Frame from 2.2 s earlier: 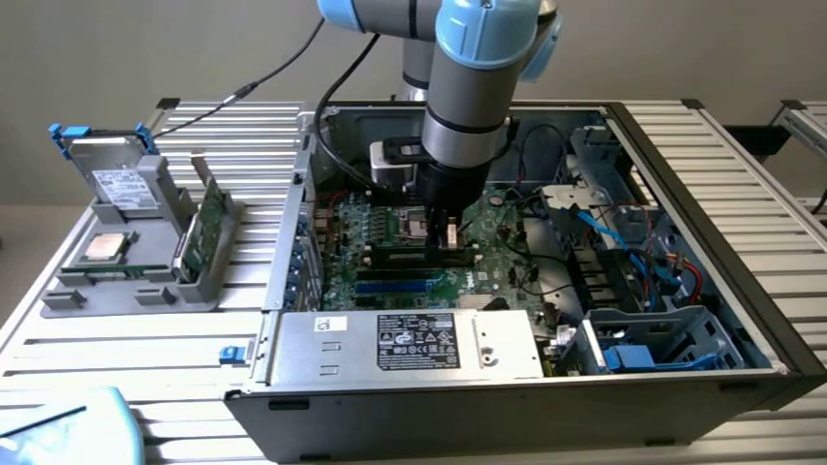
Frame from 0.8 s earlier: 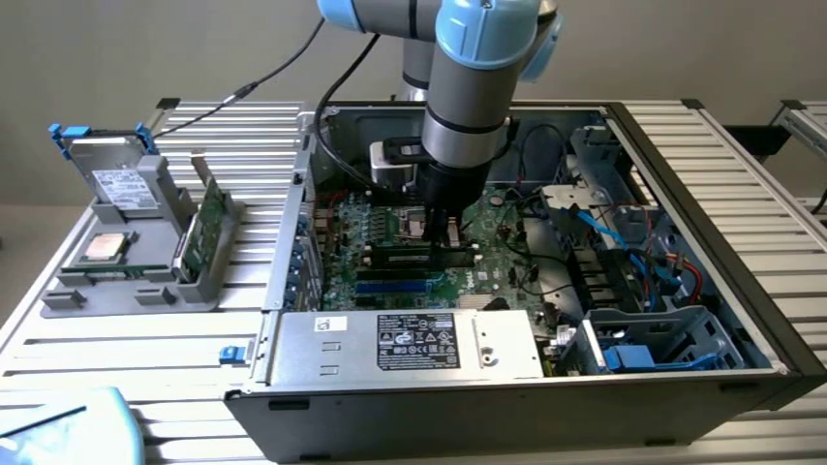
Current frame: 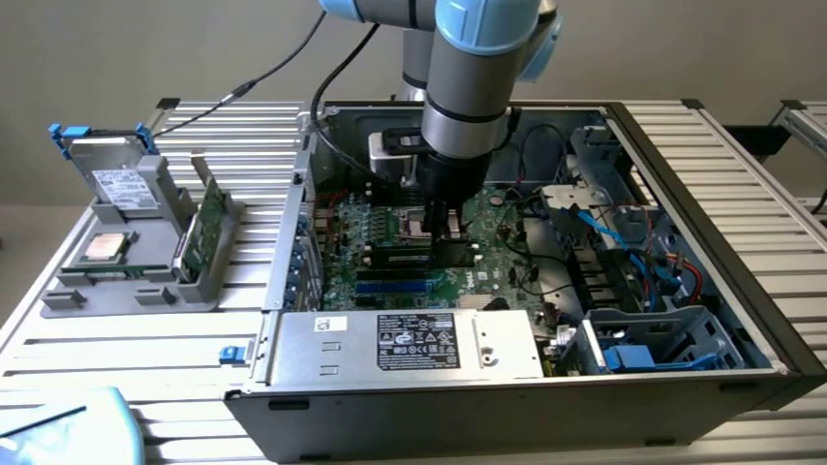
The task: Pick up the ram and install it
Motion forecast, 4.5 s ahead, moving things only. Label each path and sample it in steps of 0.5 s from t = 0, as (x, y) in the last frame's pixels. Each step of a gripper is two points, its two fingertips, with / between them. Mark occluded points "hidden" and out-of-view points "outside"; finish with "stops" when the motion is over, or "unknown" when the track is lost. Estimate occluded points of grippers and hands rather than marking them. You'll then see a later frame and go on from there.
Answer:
gripper: (430, 233)/(436, 265) (428, 224)/(434, 256) (427, 224)/(433, 254) (428, 231)/(431, 250) (429, 238)/(430, 243) (429, 240)/(429, 241) (429, 240)/(429, 241) (429, 240)/(429, 241) (430, 241)/(430, 241) (436, 245)/(436, 245)

